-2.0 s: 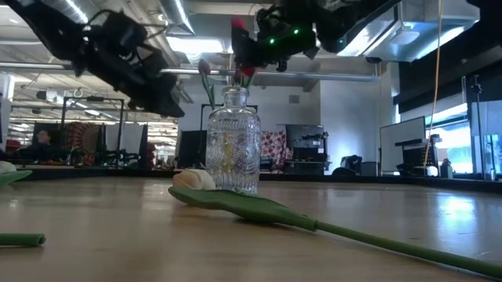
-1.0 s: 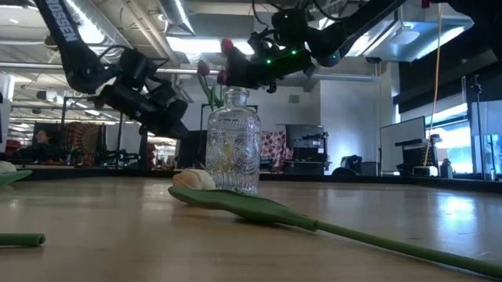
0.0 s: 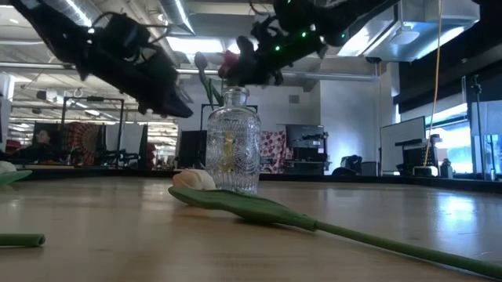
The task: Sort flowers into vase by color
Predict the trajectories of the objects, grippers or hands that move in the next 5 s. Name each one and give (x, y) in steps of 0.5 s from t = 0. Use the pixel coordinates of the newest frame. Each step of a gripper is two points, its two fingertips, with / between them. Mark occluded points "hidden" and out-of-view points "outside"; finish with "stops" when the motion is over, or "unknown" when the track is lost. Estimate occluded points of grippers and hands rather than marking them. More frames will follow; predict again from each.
yellow tulip: hidden hidden hidden hidden hidden (497, 103) hidden hidden hidden hidden (215, 41)
robot's left gripper: (190, 115)/(192, 113) (181, 102)/(180, 99) (146, 87)/(140, 81) (137, 72)/(129, 67) (135, 73)/(127, 68) (113, 72)/(102, 65) (95, 58)/(80, 49) (96, 55)/(82, 45) (94, 60)/(80, 51) (83, 88)/(70, 80) (72, 32)/(58, 18)
robot's right gripper: (227, 76)/(238, 83) (231, 47)/(243, 56) (312, 67)/(327, 82) outside outside outside (393, 89)/(394, 90) outside outside outside outside

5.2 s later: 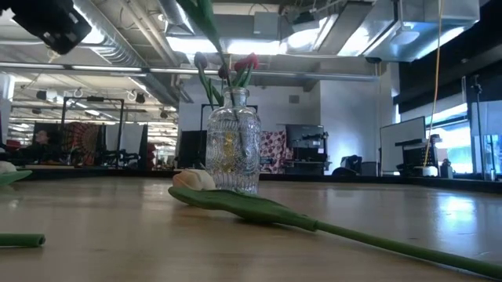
peach tulip: (292, 218) (292, 218) (292, 218) (279, 159) (247, 12) hidden hidden (231, 12) (228, 17) (241, 15) (264, 29)
robot's left gripper: (70, 27)/(55, 13) (105, 57)/(99, 50) (106, 72)/(103, 65) (109, 72)/(105, 65) (111, 72)/(109, 65) (120, 67)/(118, 59) (119, 74)/(117, 66) (75, 84)/(68, 73) (29, 122)/(27, 118) (10, 151)/(24, 149) outside/(5, 181)
robot's right gripper: outside (317, 48)/(327, 81) (241, 183)/(270, 183) (215, 203)/(233, 195) (178, 39)/(179, 41) outside outside outside outside outside outside

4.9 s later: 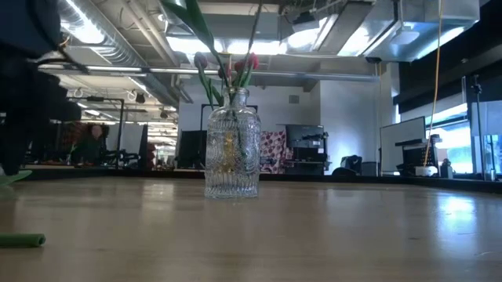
clear glass vase: (233, 146) (233, 146) (233, 146) (233, 146) (233, 146) (233, 146) (233, 146) (235, 146) (242, 146) stops
peach tulip: (257, 20) (270, 39) (270, 41) (270, 41) (270, 41) (270, 41) (270, 41) (271, 41) (276, 41) stops
white tulip: (6, 174) (8, 177) (39, 157) (69, 137) hidden hidden hidden (242, 5) (257, 14) (260, 26) (264, 38)
robot's left gripper: outside/(8, 175) outside/(18, 188) (43, 179)/(52, 179) (128, 60)/(128, 60) outside outside outside outside outside outside outside

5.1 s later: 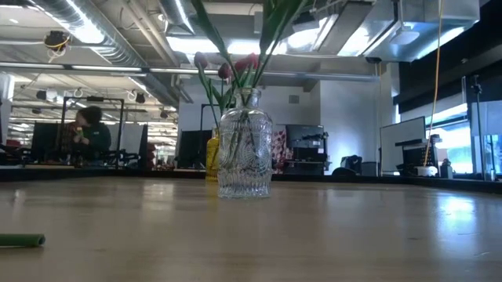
yellow tulip: (12, 240) (12, 240) (12, 240) (12, 240) (15, 236) (40, 192) (128, 51) (234, 9) (264, 3) (274, 2) hidden
robot's left gripper: outside outside outside outside outside outside (163, 45)/(163, 44) outside outside outside outside

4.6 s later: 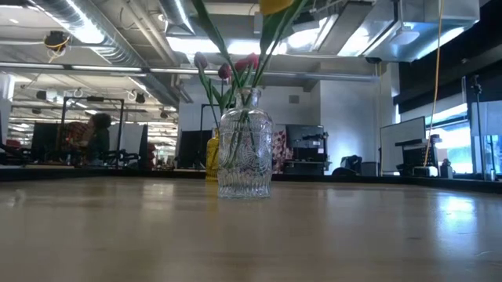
yellow tulip: (276, 2) hidden hidden hidden (252, 5) (251, 8) (249, 11) (245, 26) (245, 40) stops
robot's left gripper: outside outside outside outside outside outside outside (142, 21)/(140, 16) (136, 22)/(133, 17) (150, 73)/(149, 70) (126, 80)/(125, 77)

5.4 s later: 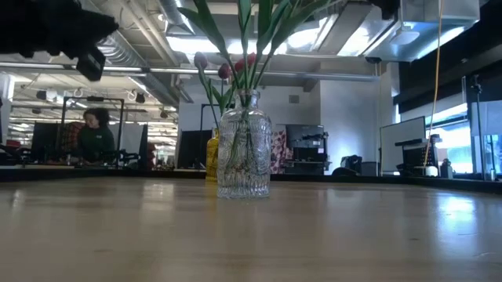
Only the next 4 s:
robot's left gripper: (115, 23)/(113, 20) (123, 44)/(121, 41) (118, 48)/(116, 45) (115, 15)/(113, 12) (119, 45)/(116, 42) (119, 54)/(117, 52) stops
robot's right gripper: outside outside outside outside (393, 41)/(389, 49) (394, 53)/(393, 54) (390, 89)/(390, 90) stops

